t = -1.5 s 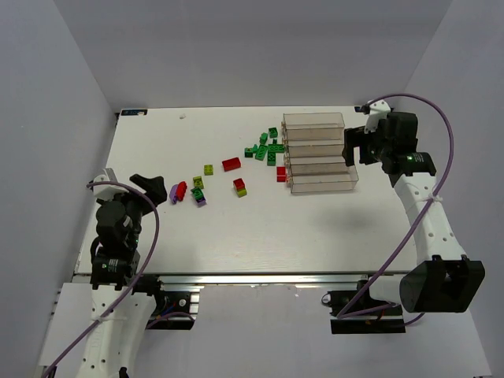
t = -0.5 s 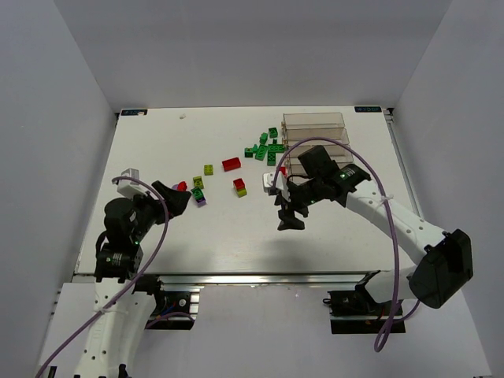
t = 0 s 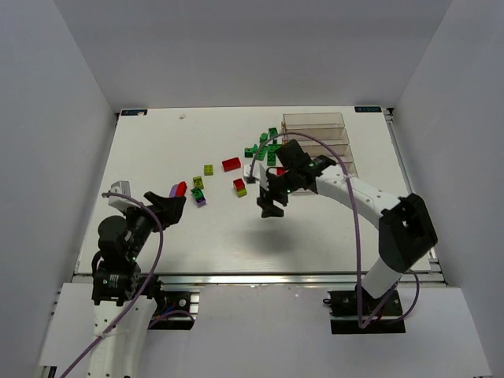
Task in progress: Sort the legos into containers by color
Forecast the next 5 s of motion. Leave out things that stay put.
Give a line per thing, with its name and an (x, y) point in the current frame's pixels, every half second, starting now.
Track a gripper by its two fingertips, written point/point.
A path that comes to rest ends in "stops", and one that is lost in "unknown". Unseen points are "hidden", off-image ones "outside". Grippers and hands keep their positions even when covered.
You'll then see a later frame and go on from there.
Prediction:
small red brick: (239, 184) (240, 180) (242, 177) (245, 172) (259, 164) (255, 166) (251, 173) (251, 174) (276, 171) (314, 168) (325, 174)
rounded lime brick: (241, 191) (242, 187) (243, 183) (244, 179) (254, 170) (250, 173) (247, 180) (247, 181) (247, 184) (247, 186) (260, 185)
robot's left gripper: (165, 202)/(183, 196) (165, 202)/(183, 195) (163, 202)/(181, 196) (163, 202)/(180, 195) (188, 195)/(196, 191) (222, 188)/(225, 187) (238, 180)/(244, 180) (244, 176)/(246, 177) (246, 176)/(246, 177) (244, 185)/(246, 185) (246, 183)/(250, 182)
robot's right gripper: (261, 216)/(261, 197) (234, 192)/(248, 182) (233, 186)/(248, 177) (235, 183)/(242, 179) (241, 163)/(245, 159) (248, 161)/(249, 160) (246, 167)/(246, 166) (241, 171)/(241, 170) (243, 169)/(242, 169) (281, 143)/(286, 142) (314, 167)/(322, 165)

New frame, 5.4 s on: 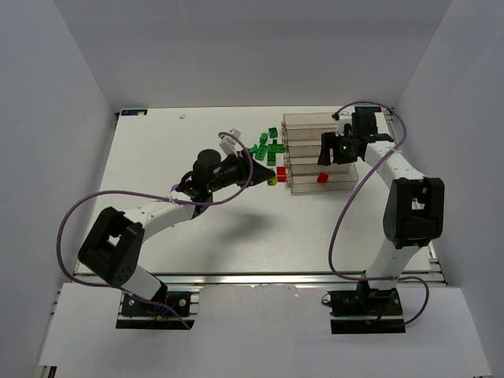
rounded lime brick: (272, 178) (305, 149) (307, 151) (309, 157) (310, 158) hidden hidden (310, 158) stops
robot's left gripper: (269, 173)/(274, 173) (301, 144)/(308, 144) (304, 149)/(311, 148) (300, 148)/(315, 146) (254, 150)/(255, 150) (186, 202)/(194, 196) (177, 214)/(186, 207) (173, 219)/(181, 211) (166, 220)/(175, 212) (164, 221)/(172, 211) (162, 220)/(171, 211)
robot's right gripper: (318, 163)/(334, 161) (340, 151)/(340, 151) (337, 161)/(337, 161) (329, 167)/(337, 162) (294, 191)/(296, 178) (241, 170)/(249, 162) (228, 168)/(237, 163) (201, 175)/(214, 172) (203, 167)/(216, 164) (198, 171)/(212, 167) (203, 171)/(210, 167)

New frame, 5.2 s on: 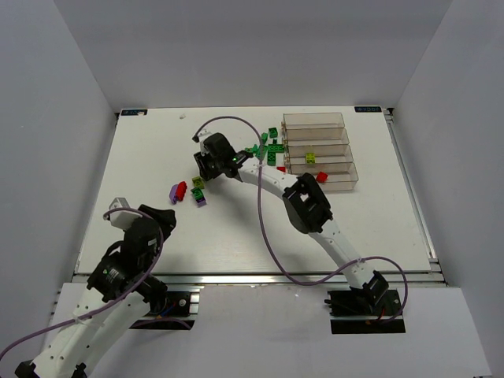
square lime brick: hidden hidden (326, 150) (327, 157) (331, 161) (332, 161) (332, 161) (332, 161) (332, 161) hidden (332, 161)
square lime brick: (198, 182) (197, 183) (197, 183) (197, 183) (197, 183) (197, 183) (197, 183) (199, 184) (199, 183) (212, 180) (282, 148)
robot's left gripper: (163, 219)/(172, 210) (175, 212)/(184, 203) (180, 211)/(190, 202) (183, 212)/(193, 203) (182, 202)/(198, 190) (188, 175)/(197, 171) (191, 181)/(204, 176) (191, 187)/(203, 182) (193, 181)/(203, 178) (214, 176)/(222, 174) (289, 138)/(296, 136)
robot's right gripper: (202, 174)/(209, 170) (242, 138)/(246, 132) (321, 148)/(327, 145) (321, 152)/(327, 149) (316, 153)/(328, 146) (304, 158)/(307, 151) (302, 166)/(307, 157) (301, 167)/(307, 158) (302, 167)/(307, 158) (309, 156)/(309, 156) (318, 145)/(318, 145)

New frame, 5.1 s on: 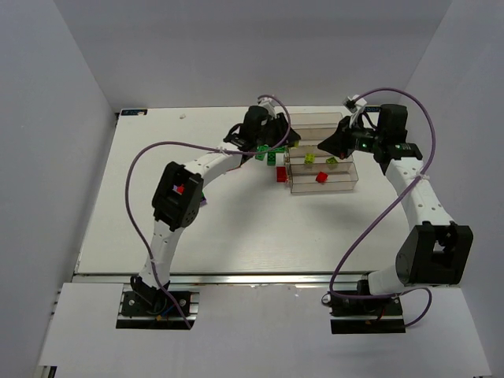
square lime brick: (294, 143) (302, 149) (300, 155) (297, 161) hidden (297, 163) hidden hidden hidden hidden hidden
rectangular red brick: (281, 174) (281, 174) (281, 174) (281, 174) hidden (281, 174) (280, 174) (278, 177) (272, 187) (264, 197) (264, 197)
robot's left gripper: (292, 139)/(298, 137) (299, 147)/(306, 145) (300, 141)/(310, 138) (229, 147)/(236, 145) (182, 191)/(197, 183) (176, 198)/(191, 189) (176, 201)/(190, 191) (176, 202)/(190, 192) (176, 202)/(190, 192) (173, 202)/(186, 191) (170, 206)/(184, 195)
robot's right gripper: (318, 145)/(318, 145) (321, 145)/(321, 145) (318, 150)/(323, 146) (286, 177)/(290, 165) (271, 173)/(279, 154) (280, 182)/(282, 162) (284, 186)/(283, 168) (282, 183)/(281, 170) (270, 197)/(268, 186) (260, 190)/(269, 170) (256, 195)/(271, 186)

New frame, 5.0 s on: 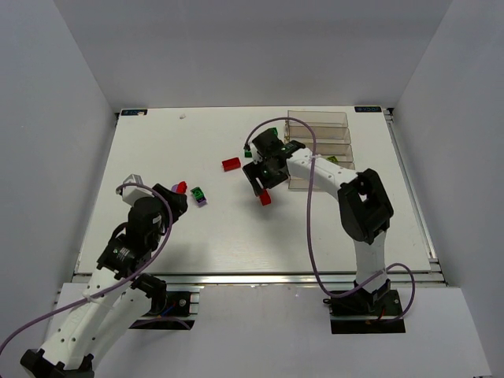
rectangular red brick: (264, 197) (265, 196) (265, 194) (293, 171) (309, 167) (307, 178) stops
robot's left gripper: (171, 205)/(184, 195) (169, 208)/(182, 197) (169, 208)/(183, 197) (170, 212)/(183, 201) (173, 213)/(187, 202) (175, 211)/(190, 201) (173, 184)/(188, 176) (156, 189)/(176, 180) (167, 197)/(186, 191) (167, 197)/(182, 192) (173, 198)/(186, 196)
robot's right gripper: (257, 195)/(272, 186) (256, 198)/(268, 192) (263, 198)/(269, 193) (286, 162)/(290, 154) (311, 171)/(314, 164) (308, 170)/(314, 155) (298, 154)/(299, 150) (296, 181)/(298, 169) (296, 182)/(297, 170) (295, 183)/(297, 171) (287, 190)/(288, 180)

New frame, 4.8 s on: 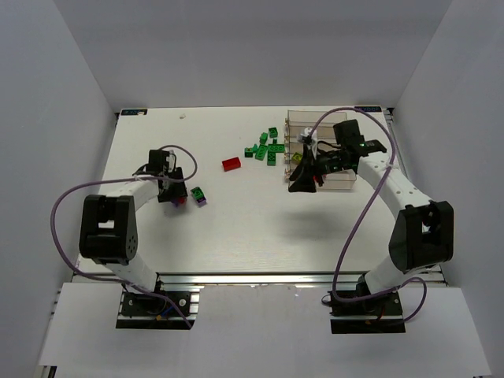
long thin red brick: (181, 196) (200, 188) (219, 195) (222, 193) (222, 192) (229, 193) (239, 193) (249, 194) (251, 192) (250, 194) (251, 197)
rounded purple brick: (175, 198) hidden (213, 198) (215, 196) (215, 195) (222, 196) (232, 197) (241, 198) (243, 196) (241, 197) (242, 200)
robot's left gripper: (173, 198)/(186, 196) (195, 192)/(206, 193) (214, 200)/(224, 202) (216, 197)/(227, 199) (217, 196)/(227, 198) (216, 196)/(227, 197) (216, 193)/(229, 195) (235, 191)/(243, 193) (241, 196)/(245, 200) (242, 204)/(242, 206) (243, 206)/(243, 208)
robot's right gripper: (287, 190)/(288, 180) (251, 191)/(257, 184) (223, 183)/(233, 182) (218, 185)/(231, 185) (215, 191)/(225, 190) (217, 192)/(223, 192) (229, 182)/(233, 182) (250, 189)/(250, 188) (251, 188)/(248, 185) (250, 190)/(247, 188) (251, 193)/(249, 191)

